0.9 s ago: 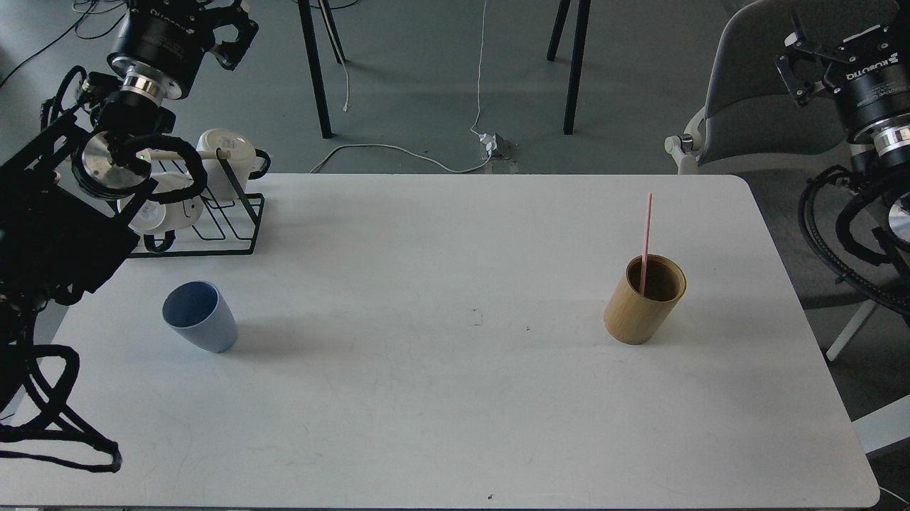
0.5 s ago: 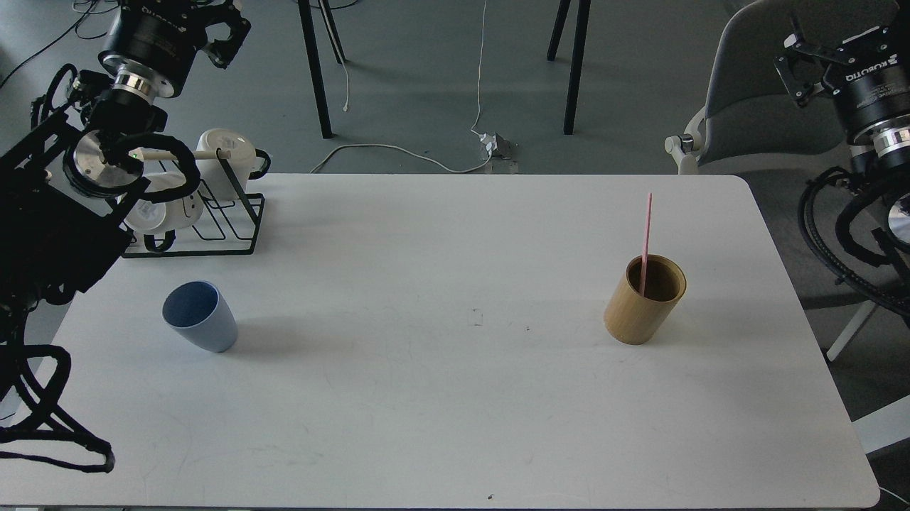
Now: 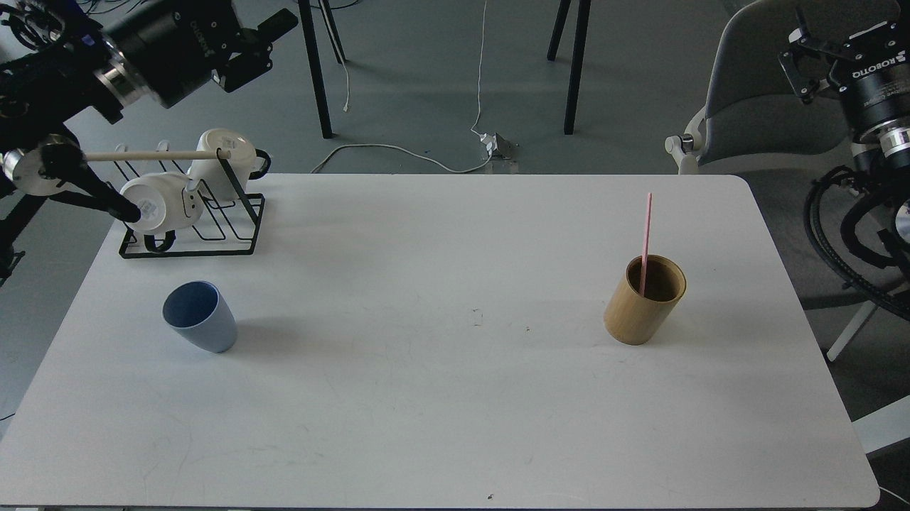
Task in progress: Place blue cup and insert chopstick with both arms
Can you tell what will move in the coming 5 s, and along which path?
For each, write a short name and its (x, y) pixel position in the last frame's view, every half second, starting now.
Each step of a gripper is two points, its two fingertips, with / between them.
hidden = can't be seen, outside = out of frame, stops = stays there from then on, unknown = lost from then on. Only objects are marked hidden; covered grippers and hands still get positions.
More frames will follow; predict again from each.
blue cup: (199, 317) (199, 317) (200, 317) (203, 317) (217, 296) (318, 267) (475, 271) (481, 304) (483, 315) stops
robot's left gripper: outside/(293, 24) (216, 123)/(182, 143) (166, 264)/(133, 248) (185, 296)/(168, 287) (179, 297)/(177, 296) (255, 226)/(253, 225) (467, 256)/(466, 255) (470, 300)/(462, 288) (479, 256)/(448, 234) (410, 17)/(410, 82) outside
robot's right gripper: outside/(804, 2) outside/(811, 20) outside/(813, 22) outside/(822, 28) outside/(824, 30) outside/(843, 24) outside/(892, 20) outside/(906, 19) outside/(888, 42) outside/(821, 61) (674, 153)/(715, 152)

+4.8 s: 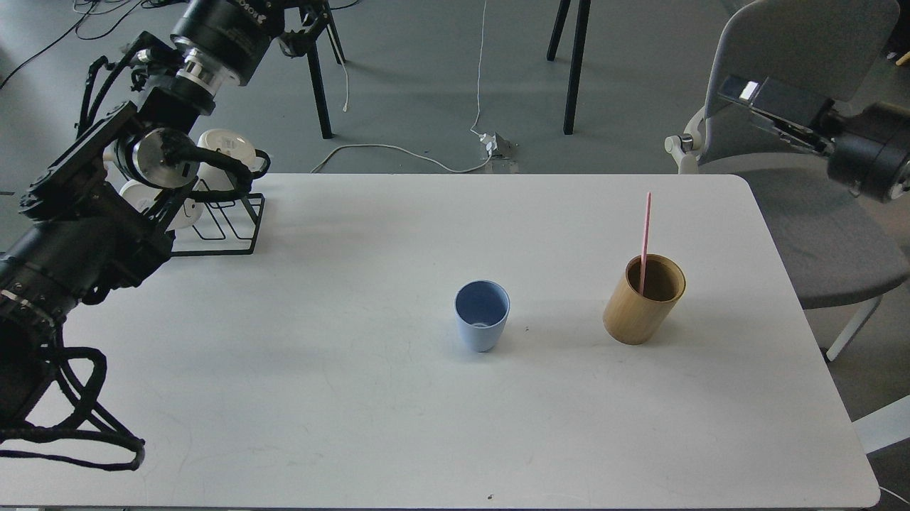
pink chopstick: (644, 261) (644, 261) (644, 261) (643, 260) (655, 211) (611, 160) (479, 218) (472, 261) (479, 271) (486, 279) (491, 285)
robot's left gripper: outside outside/(268, 19) outside/(249, 31) outside/(241, 31) outside/(237, 29) outside/(223, 27) outside/(212, 32) outside/(206, 31) outside/(206, 31) outside/(207, 31) outside/(245, 43)
robot's right gripper: (723, 88)/(752, 112) (634, 217)/(668, 213) (635, 237)/(654, 233) (629, 232)/(632, 231) (642, 202)/(643, 201) (610, 50)/(610, 50) (467, 186)/(467, 186) (460, 221)/(464, 220) (452, 240)/(478, 233) (527, 59)/(566, 86) outside/(686, 26)

